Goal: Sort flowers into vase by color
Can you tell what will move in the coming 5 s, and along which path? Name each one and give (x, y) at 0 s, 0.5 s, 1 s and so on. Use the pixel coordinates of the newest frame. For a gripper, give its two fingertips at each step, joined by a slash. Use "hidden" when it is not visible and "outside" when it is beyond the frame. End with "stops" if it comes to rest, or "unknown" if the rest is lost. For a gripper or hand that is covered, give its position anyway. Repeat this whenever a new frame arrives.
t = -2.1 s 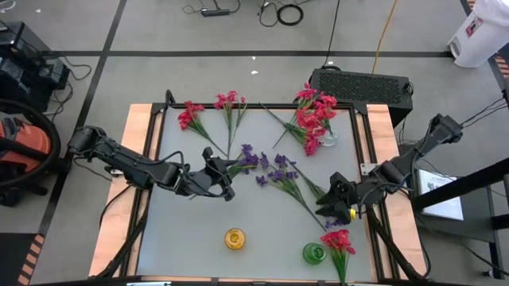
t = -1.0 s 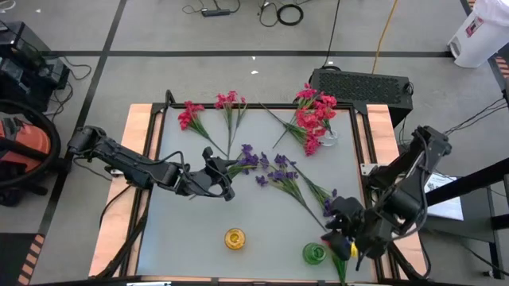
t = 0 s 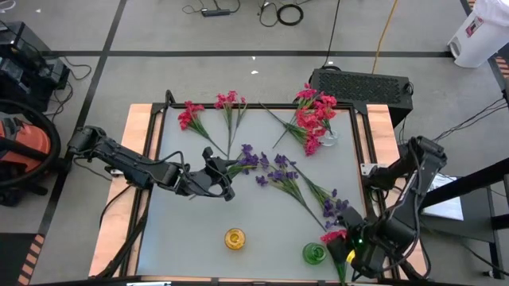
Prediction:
robot's right gripper: (337, 243)/(347, 236) (338, 260)/(348, 255) (334, 268)/(344, 263) (341, 274)/(352, 270) (339, 274)/(349, 270) (338, 272)/(349, 268) (337, 267)/(348, 263) (334, 265)/(344, 261) (336, 267)/(347, 263) stops

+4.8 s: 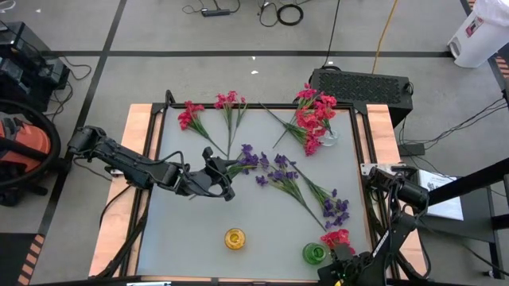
red flower bunch: (339, 249) (338, 249) (338, 247) (341, 239) (341, 223) (324, 212) (308, 198) (303, 174) (321, 151) (339, 129) (352, 113)
robot's right gripper: (335, 268)/(345, 264) (340, 268)/(345, 267) (342, 267)/(342, 267) (347, 259)/(347, 259) (349, 242)/(349, 242) (330, 230)/(330, 230) (317, 215)/(317, 215) (307, 188)/(307, 188) (325, 166)/(325, 166) (337, 145)/(337, 145) (349, 126)/(349, 126)

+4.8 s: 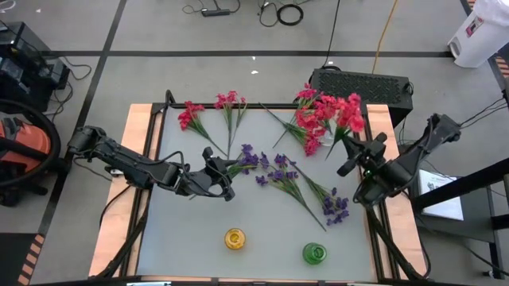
red flower bunch: (347, 120) (360, 102) (366, 99) (373, 95) (383, 91) (382, 91) (382, 87) (365, 86) (353, 86) (356, 92) (352, 96)
robot's right gripper: (342, 134)/(342, 134) (356, 119)/(356, 119) (361, 115)/(361, 115) (369, 111)/(369, 111) (372, 109)/(372, 109) (372, 109)/(372, 109) (381, 104)/(381, 104) (363, 105)/(363, 105) (347, 103)/(347, 103) (356, 107)/(356, 107) (346, 111)/(346, 111)

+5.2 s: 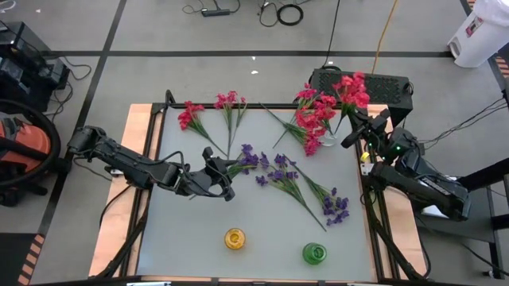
red flower bunch: (350, 97) (348, 97) (346, 99) (344, 101) (342, 102) (338, 104) (334, 106) stops
robot's right gripper: (347, 111)/(347, 111) (346, 111)/(346, 111) (346, 110)/(346, 110) (342, 114)/(342, 114) (341, 116)/(341, 115) (337, 118)/(345, 113) (345, 118)/(356, 111) (341, 142)/(345, 132) (341, 154)/(343, 145) stops

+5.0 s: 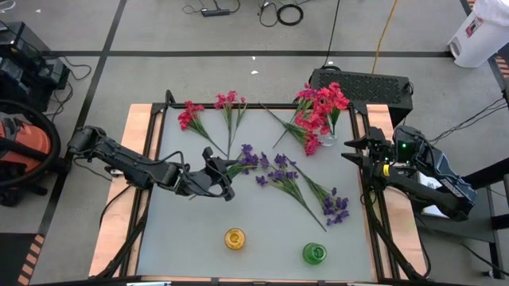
robot's left gripper: (239, 161)/(243, 168) (230, 145)/(236, 150) (209, 120)/(216, 123) (200, 111)/(207, 110) (199, 110)/(204, 106) (202, 100)/(207, 95) (201, 94)/(204, 88) (202, 106)/(204, 100) (187, 133)/(190, 127) (199, 139)/(202, 134) (206, 137)/(209, 132)

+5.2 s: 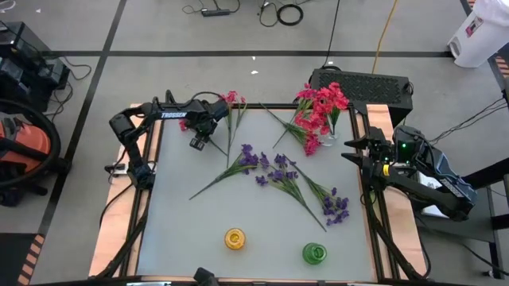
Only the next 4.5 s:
red flower bunch: (195, 122) (195, 122) (193, 124) (196, 119) (202, 101) (220, 85) (251, 133) stops
robot's left gripper: (206, 138)/(209, 133) (206, 140)/(209, 135) (208, 139)/(208, 138) (209, 137)/(209, 137) (220, 114)/(220, 114) (234, 107)/(234, 107) (239, 114)/(239, 114) (243, 121)/(244, 121) (247, 128)/(248, 128) (248, 129)/(249, 129)

